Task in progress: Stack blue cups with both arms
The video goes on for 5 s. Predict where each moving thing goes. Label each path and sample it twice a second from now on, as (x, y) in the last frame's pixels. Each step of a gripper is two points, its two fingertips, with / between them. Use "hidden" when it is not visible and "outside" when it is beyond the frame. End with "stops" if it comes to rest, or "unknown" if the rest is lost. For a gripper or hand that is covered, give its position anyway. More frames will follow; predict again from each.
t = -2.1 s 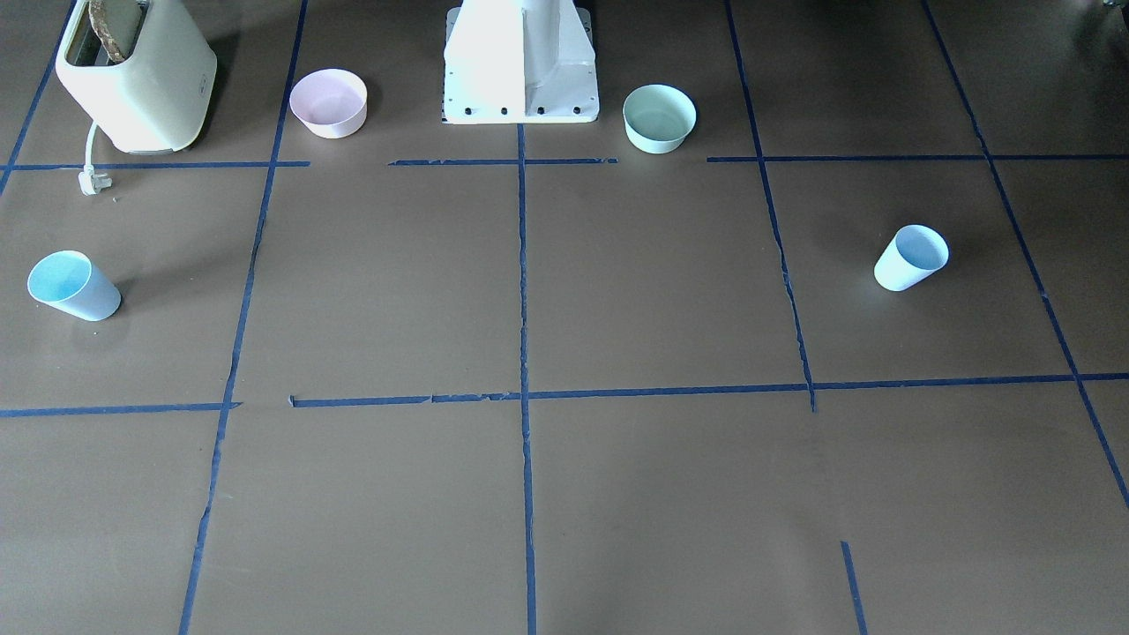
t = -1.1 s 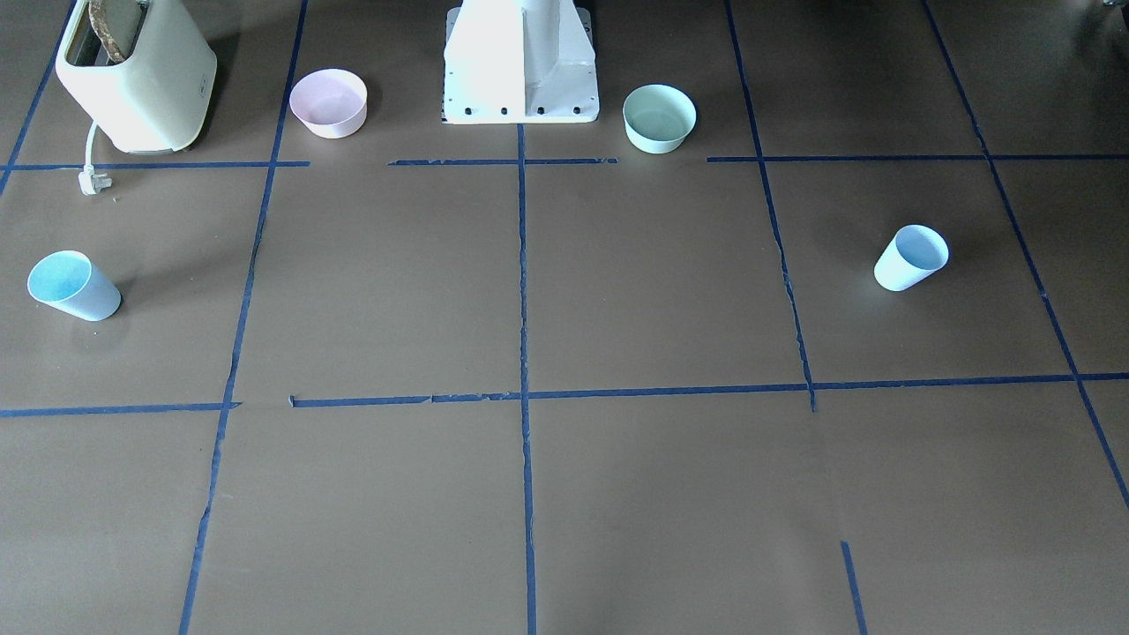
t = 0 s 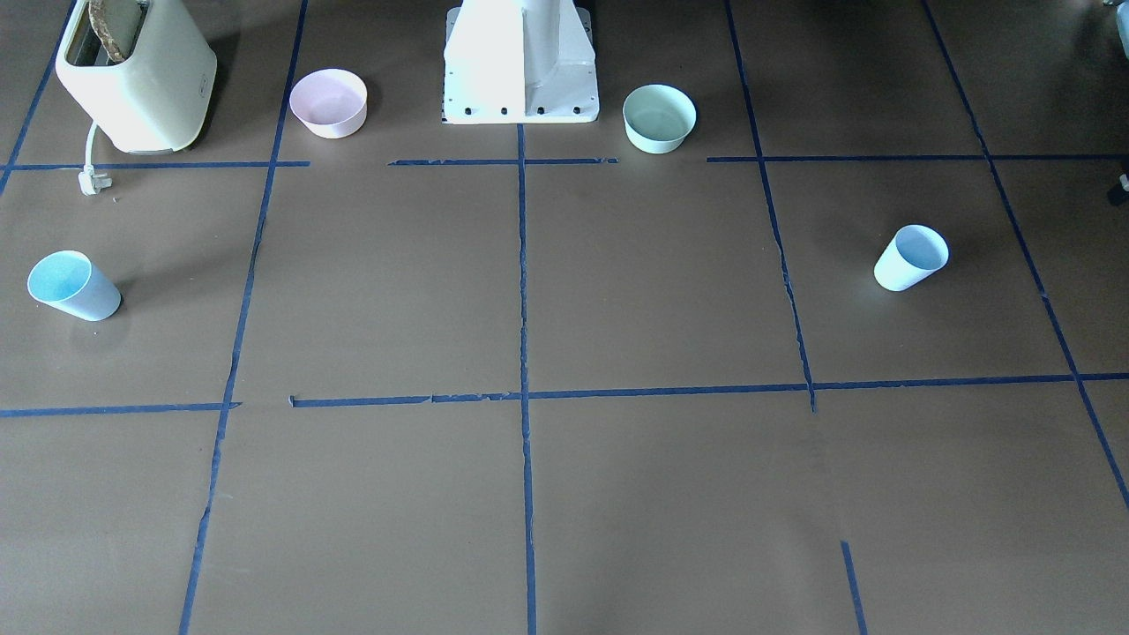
pale blue cup: (910, 258) (910, 258) (910, 258) (910, 258) (906, 254) (902, 251) (843, 250) (727, 252) (611, 255) (540, 261) (522, 270)
robot's left gripper: outside/(1102, 205) (1046, 240)/(990, 236) (992, 253)/(938, 252) (977, 257)/(924, 256) (960, 255)/(910, 254) (929, 257)/(922, 257) (901, 240)/(900, 240) (781, 248)/(780, 248) (621, 246)/(619, 247) (551, 259)/(549, 259) (542, 266)/(541, 266)

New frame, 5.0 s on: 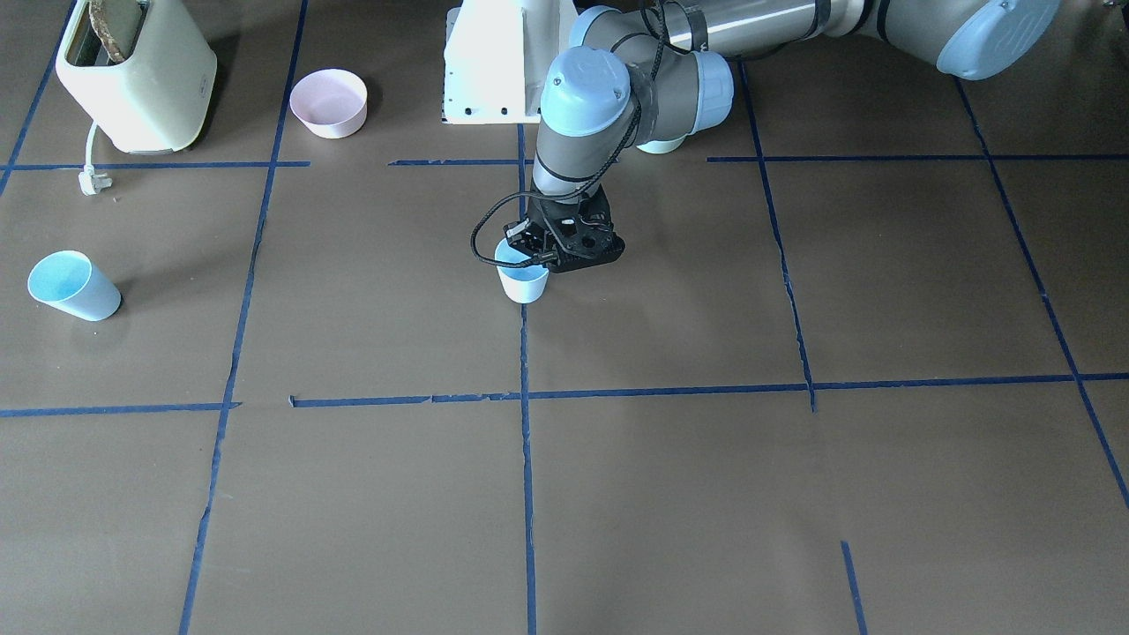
light blue cup: (74, 286) (74, 286) (74, 286) (74, 286) (74, 286) (74, 286) (74, 286) (74, 286) (75, 286) (115, 271) (154, 257)
robot's left gripper: (543, 266)/(541, 266) (548, 263)/(533, 266) (569, 250)/(511, 261) (601, 224)/(539, 233) (711, 211)/(647, 216) (827, 182)/(758, 185) (878, 164)/(807, 168) (900, 156)/(828, 162) (939, 158)/(866, 162) (1013, 170)/(936, 173) (1098, 214)/(1019, 210)
robot's right gripper: outside outside outside outside outside (15, 283)/outside (63, 288)/(2, 290) (79, 288)/(24, 290) (67, 293)/(54, 294) (72, 287)/(70, 288) (123, 269)/(120, 269)

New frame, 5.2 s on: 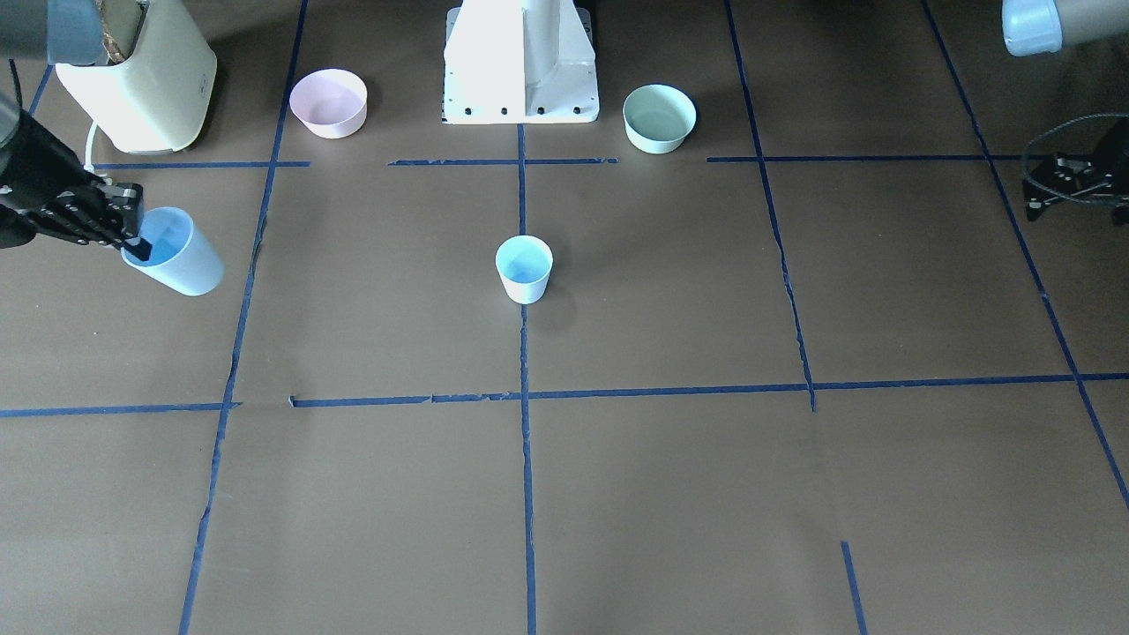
light blue cup: (173, 250) (305, 239) (437, 227) (535, 222) (531, 237) (527, 251) (524, 263) stops
robot's left gripper: outside/(1057, 227) outside/(1110, 233) outside/(1110, 232) outside/(1110, 232) outside/(1110, 232) outside/(1110, 232) outside/(1108, 231) outside/(1105, 227) outside/(1115, 225) outside outside
robot's right gripper: (194, 257)/(192, 257) (392, 229)/(389, 229) (508, 230)/(505, 230) (523, 253)/(521, 253) (515, 256)/(512, 256) (525, 254)/(500, 252) (540, 246)/(470, 242) (429, 238)/(351, 231) (237, 251)/(149, 250) outside outside

